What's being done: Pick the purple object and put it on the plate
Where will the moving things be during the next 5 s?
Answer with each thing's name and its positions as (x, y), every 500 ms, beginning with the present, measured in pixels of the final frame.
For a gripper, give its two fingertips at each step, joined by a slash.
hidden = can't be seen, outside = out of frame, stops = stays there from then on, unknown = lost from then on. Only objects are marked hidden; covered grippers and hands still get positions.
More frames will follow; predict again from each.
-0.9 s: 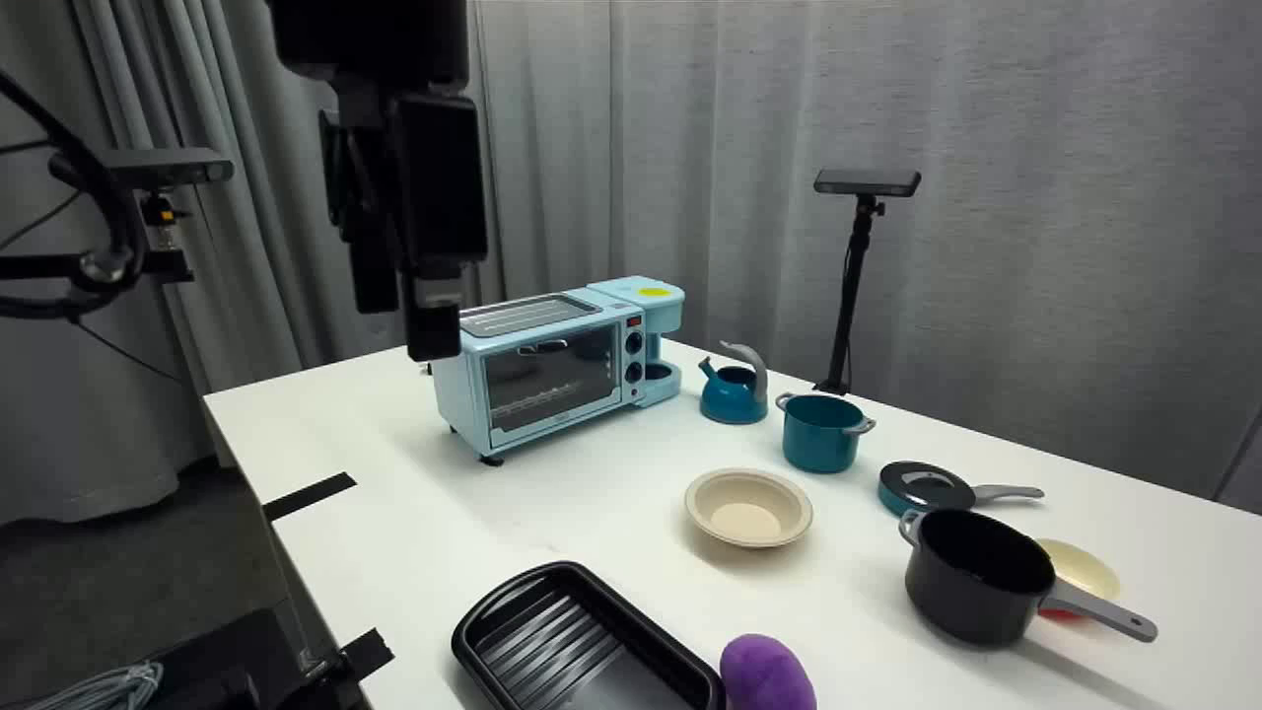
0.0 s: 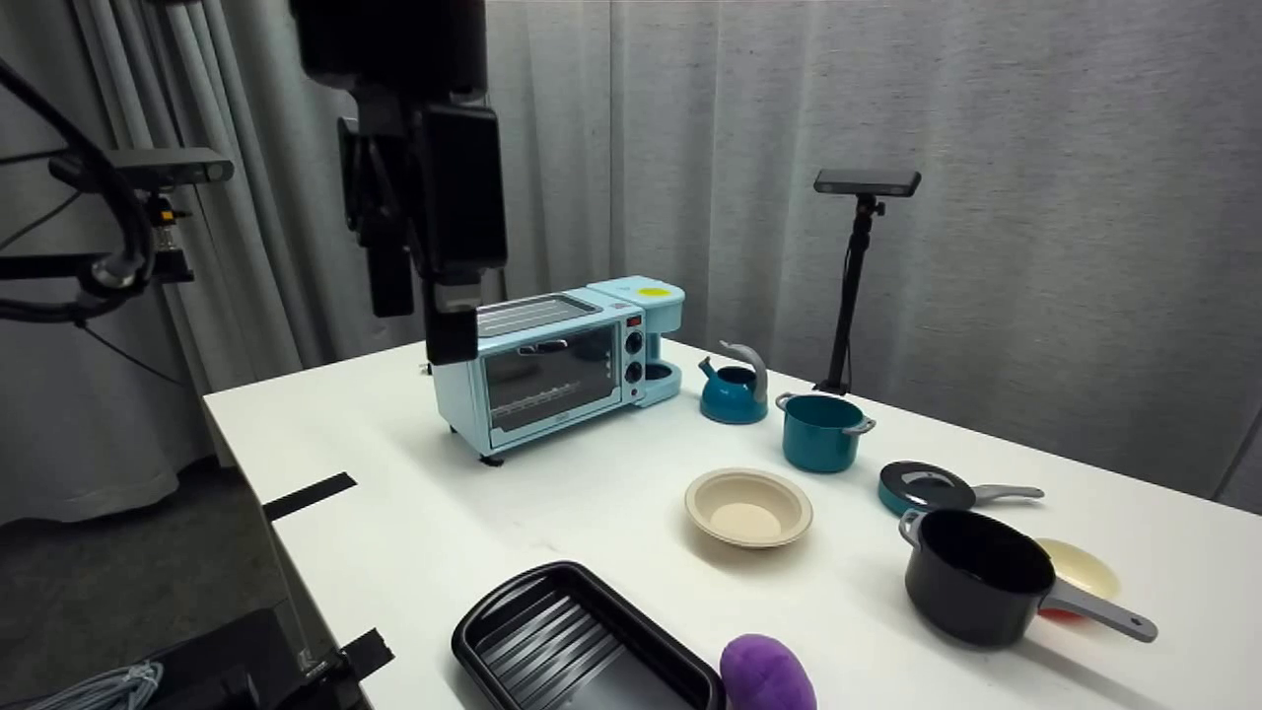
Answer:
purple plush object: (767, 682) (767, 682) (767, 682) (767, 682) (767, 684) (769, 665) (789, 549) (776, 459) (744, 456) (764, 470) (772, 483)
robot gripper: (392, 308)/(452, 355) (511, 382)/(581, 437) (630, 457)/(710, 519) (718, 539)/(804, 610) (737, 619)/(813, 689) (751, 638)/(811, 685) (771, 524)/(815, 559) (759, 436)/(791, 462) (731, 435)/(757, 457) (753, 452)/(778, 473) (760, 456)/(793, 481)

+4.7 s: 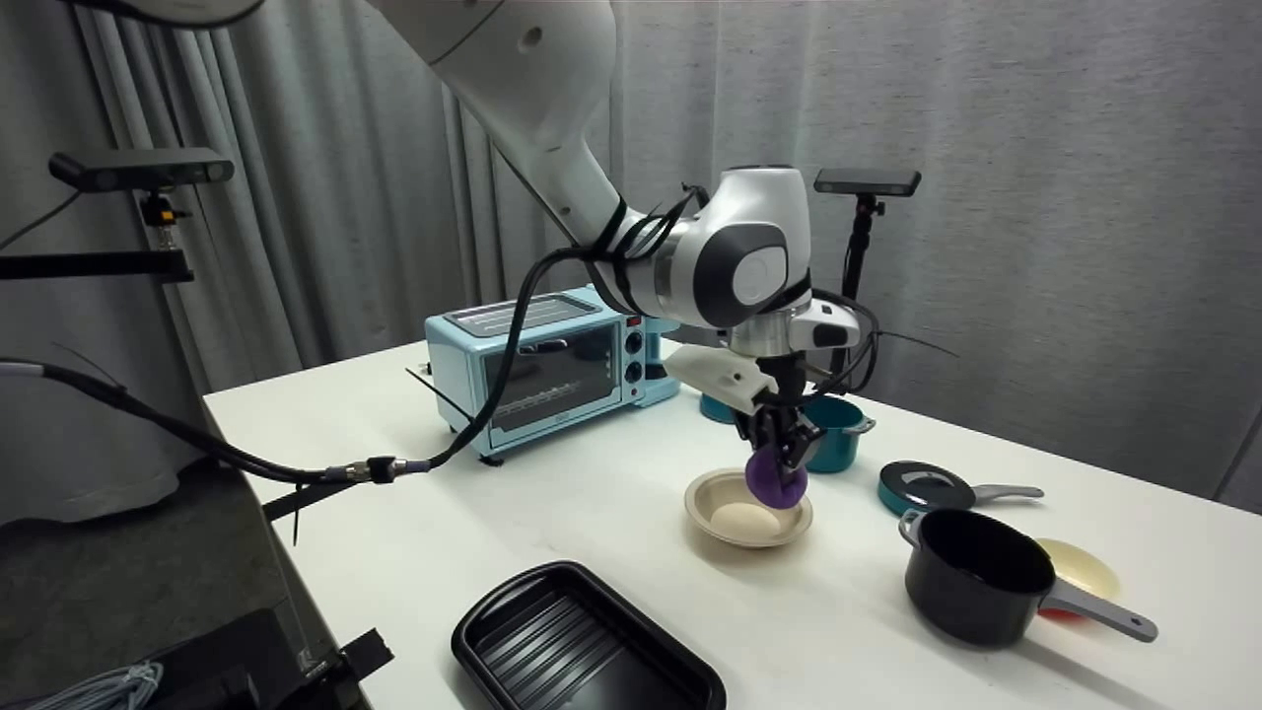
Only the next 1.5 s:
purple plush object: (775, 475) (771, 487) (767, 499) (763, 511)

